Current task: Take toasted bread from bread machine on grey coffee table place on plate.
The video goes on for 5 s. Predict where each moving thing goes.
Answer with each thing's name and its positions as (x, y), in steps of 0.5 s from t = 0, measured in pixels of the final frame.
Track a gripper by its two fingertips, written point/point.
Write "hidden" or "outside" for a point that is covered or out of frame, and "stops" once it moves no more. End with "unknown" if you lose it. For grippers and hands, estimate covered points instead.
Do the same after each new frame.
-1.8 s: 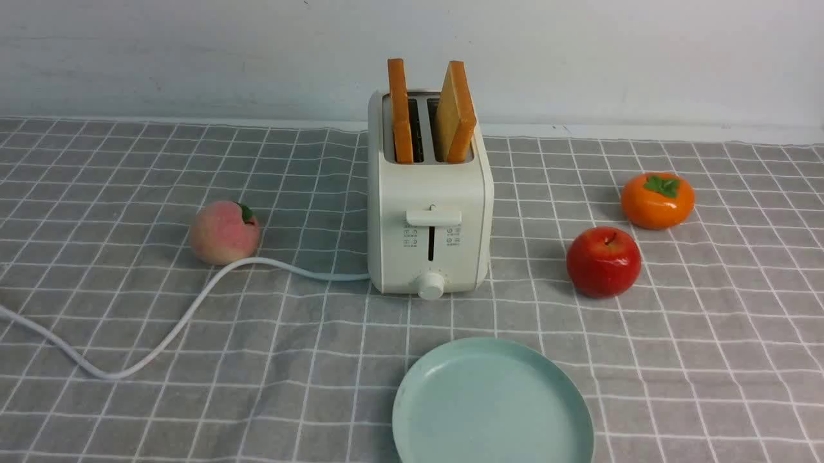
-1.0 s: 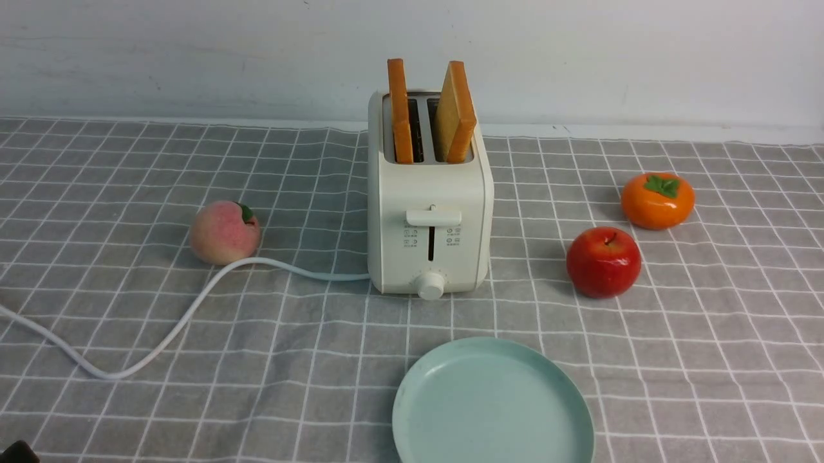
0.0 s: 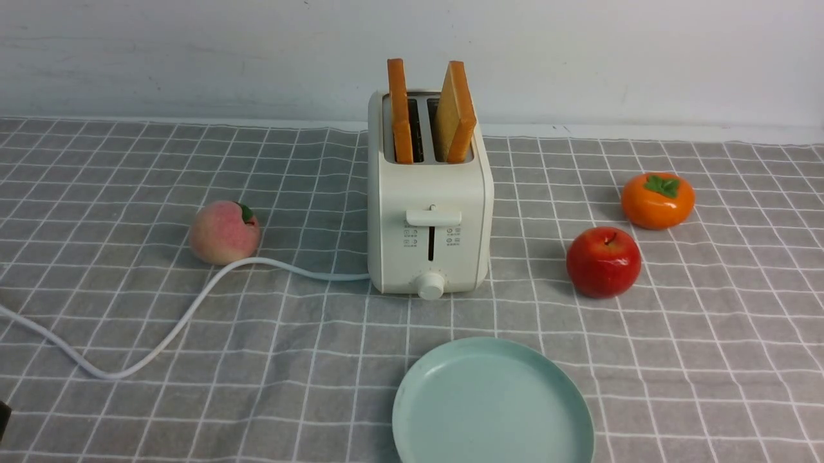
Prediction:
toast slice: (455, 123) (455, 123) (455, 123) (455, 123) (455, 123) (455, 123) (499, 59) (586, 166) (519, 346) (503, 394) (509, 405)
robot's left gripper: outside outside outside (0, 319)/(37, 304) (53, 371)/(86, 352) (77, 370)/(109, 353) (83, 321)/(117, 311) (225, 224)/(255, 222) (261, 241)/(290, 238) (262, 227)/(290, 224) (294, 131)/(335, 129)
robot's right gripper: outside outside outside (802, 214)/outside (559, 112)/(587, 118) (437, 108)/(472, 108) (485, 35)/(497, 36) (654, 61)/(669, 61) (522, 346)/(533, 351) (494, 361)/(528, 375) (624, 159)/(670, 157)

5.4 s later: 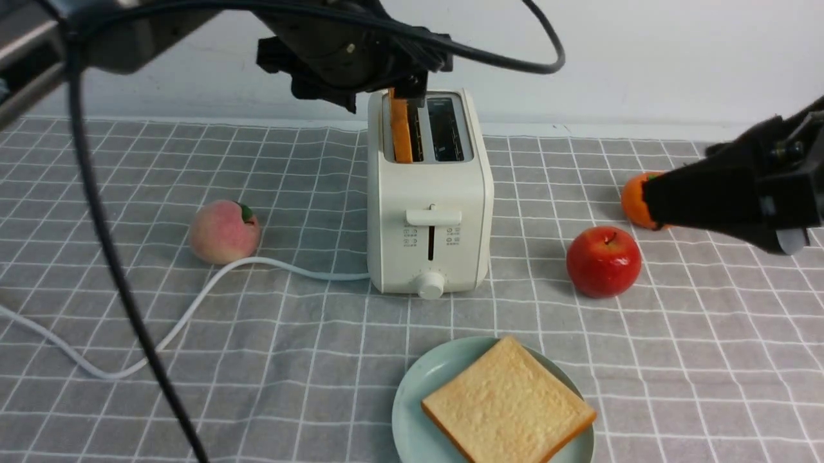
toast slice: (400, 122) (398, 117) (368, 109) (416, 212) (527, 388) (505, 405) stops
robot's left gripper: (357, 96)/(419, 95) (387, 129)/(427, 130) outside (454, 315)/(464, 315) (478, 389)/(487, 386) (378, 343)/(444, 359) (229, 376)/(279, 391) (55, 433)/(55, 433) outside outside outside
robot's right gripper: (649, 200)/(706, 168) (719, 204)/(788, 173) (720, 199)/(790, 167) (708, 201)/(765, 166) (687, 235)/(728, 197) (665, 232)/(702, 199) (700, 214)/(725, 201) outside (815, 447)/(815, 446) (815, 457)/(816, 456) (815, 457)/(817, 456)

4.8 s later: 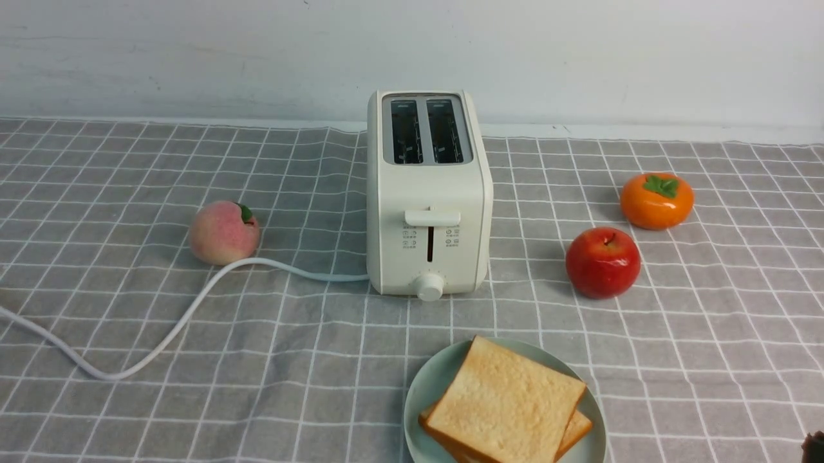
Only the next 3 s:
robot's right gripper: (815, 457)/(817, 456) (814, 458)/(817, 456) (812, 461)/(817, 459) outside/(816, 462) outside/(817, 462) outside outside

